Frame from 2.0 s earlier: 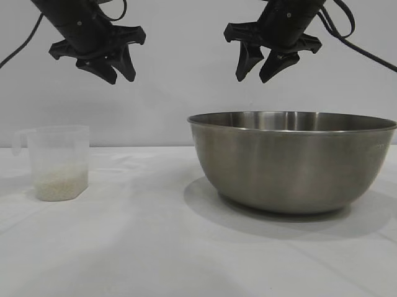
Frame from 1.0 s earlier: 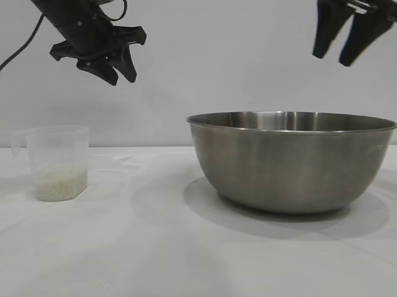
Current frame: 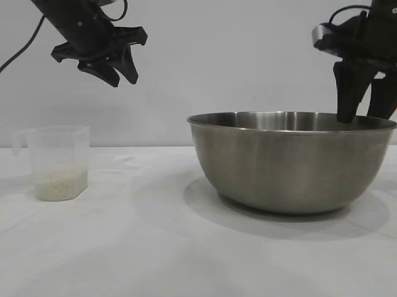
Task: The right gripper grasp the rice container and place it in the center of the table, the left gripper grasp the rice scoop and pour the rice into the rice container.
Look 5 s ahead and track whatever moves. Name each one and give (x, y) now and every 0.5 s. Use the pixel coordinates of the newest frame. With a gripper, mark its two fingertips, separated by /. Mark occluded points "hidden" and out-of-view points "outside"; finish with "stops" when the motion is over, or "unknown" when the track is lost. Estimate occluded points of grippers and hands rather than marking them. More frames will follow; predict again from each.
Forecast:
steel bowl: (292, 158) (260, 162) (218, 168) stops
robot's left gripper: (125, 86)/(136, 84) (125, 86)/(136, 84) (125, 86)/(136, 84) (126, 87)/(138, 85) (127, 87)/(139, 85) (127, 86)/(139, 84) (127, 86)/(139, 84) (128, 72)/(139, 70) (129, 67)/(140, 65) (124, 9)/(135, 12) (113, 11)/(126, 14)
robot's right gripper: (348, 130)/(368, 136) (314, 154)/(314, 154) (268, 150)/(296, 158) (267, 66)/(293, 75) (346, 46)/(376, 46) outside outside stops

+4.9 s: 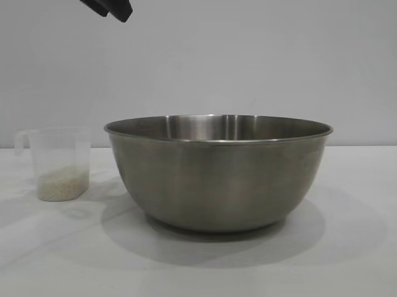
robot's left gripper: (114, 14)/(127, 18) (114, 8)/(128, 9) outside (82, 45)/(95, 43) (16, 55)/(30, 54) outside/(11, 115) outside outside/(10, 179) (4, 183)/(19, 183) (9, 166)/(24, 167) (15, 167)/(30, 167)

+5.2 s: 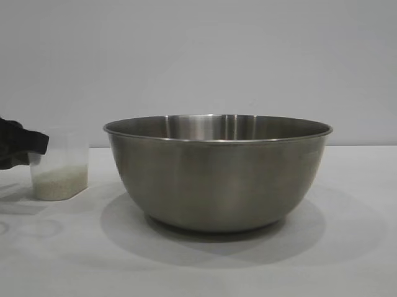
clear plastic measuring cup: (58, 163) (60, 162) (93, 79) (151, 55) (184, 66) (195, 72) (201, 63) (212, 47) (128, 41) (64, 99) (55, 165)
robot's left gripper: (22, 160)/(36, 161) (40, 156)/(40, 156) (87, 48)/(87, 48) (165, 24)/(165, 24) (217, 35)/(217, 35) (233, 42)/(233, 42) (233, 54)/(233, 54) (228, 20)/(228, 20) (118, 40)/(118, 40) (44, 101)/(44, 101) (34, 160)/(35, 160)

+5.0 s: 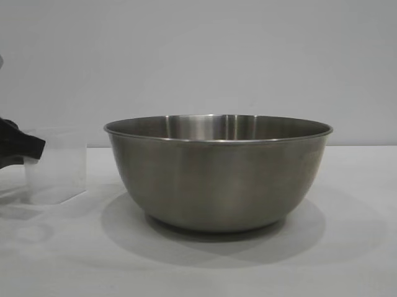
robot's left gripper: (34, 160)/(35, 160) outside/(6, 150) outside outside outside stops

